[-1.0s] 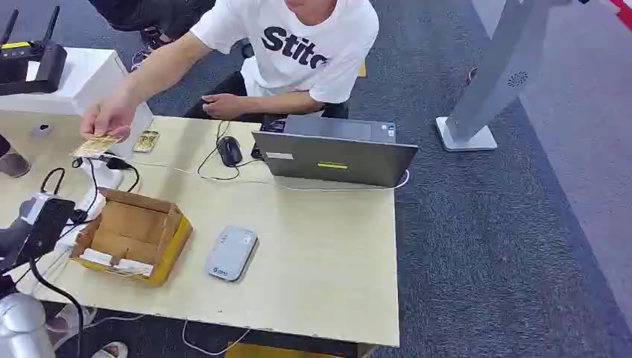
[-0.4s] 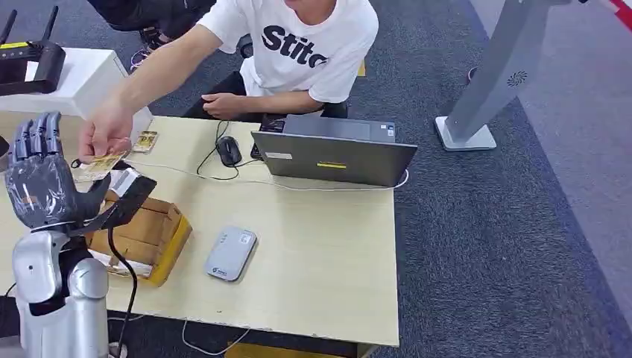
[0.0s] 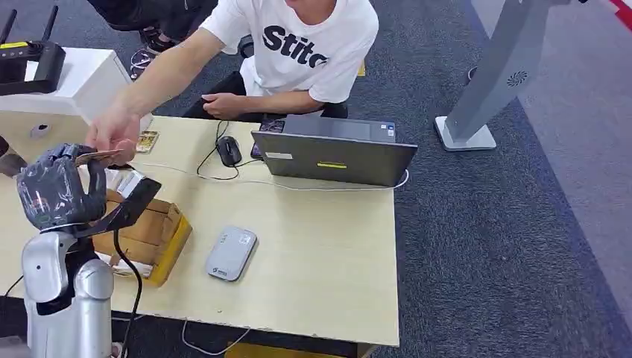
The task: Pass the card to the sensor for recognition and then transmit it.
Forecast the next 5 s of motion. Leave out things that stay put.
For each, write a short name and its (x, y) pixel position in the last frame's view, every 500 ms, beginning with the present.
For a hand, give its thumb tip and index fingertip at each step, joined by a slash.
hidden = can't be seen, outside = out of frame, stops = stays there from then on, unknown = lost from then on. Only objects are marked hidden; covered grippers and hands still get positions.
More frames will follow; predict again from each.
gold printed card: (98, 156) (115, 164) (176, 195) (209, 220) (230, 233) (206, 213) (182, 192) (128, 136) (147, 92) (187, 127) (194, 133)
robot hand: (96, 161)/(92, 149) (113, 169)/(109, 155) (174, 198)/(172, 185) (207, 222)/(205, 210) (229, 238)/(228, 225) (205, 217)/(205, 203) (181, 195)/(181, 182) (125, 140)/(124, 124) (118, 127)/(107, 84) (137, 173)/(116, 102) (114, 250)/(120, 175)
human hand on the left: (103, 151)/(91, 152) (329, 112)/(317, 120) (342, 114)/(346, 128) (345, 115)/(350, 128) (340, 112)/(343, 123) (283, 119)/(286, 129) (226, 127)/(229, 136) (132, 133)/(130, 144) (138, 101)/(123, 106) (192, 112)/(186, 119) (268, 56)/(266, 65)
human hand on the right: (202, 97)/(203, 107) (207, 101)/(205, 108) (210, 102)/(209, 109) stops

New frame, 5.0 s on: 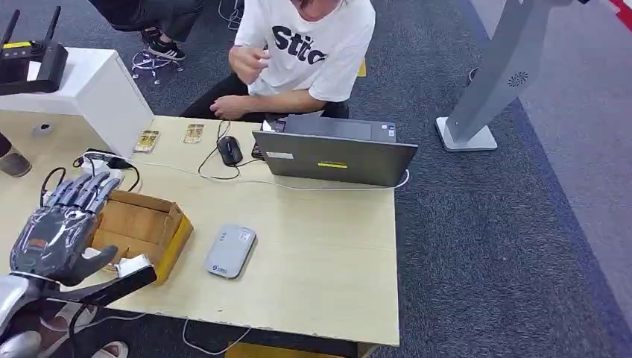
small thin card: (120, 269) (120, 269) (120, 269) (120, 269) (123, 267) (130, 265) (132, 266) (129, 265) (131, 261) (123, 251) (111, 225)
robot hand: (114, 250)/(120, 175) (107, 274)/(115, 208) (112, 282)/(120, 219) (118, 290)/(126, 230) (134, 288)/(140, 228) (138, 287)/(145, 227) (130, 289)/(139, 229) (150, 271)/(153, 222) (151, 263)/(154, 246) (140, 249)/(142, 233) (122, 222)/(124, 208)
human hand on the left: (268, 56)/(266, 65) (288, 18)/(289, 29) (234, 93)/(225, 102) (181, 169)/(161, 175) (161, 195)/(138, 201) (164, 191)/(141, 196) (164, 191)/(141, 198) (163, 192)/(141, 198) (165, 190)/(144, 197) (164, 189)/(144, 198) (149, 181)/(132, 192)

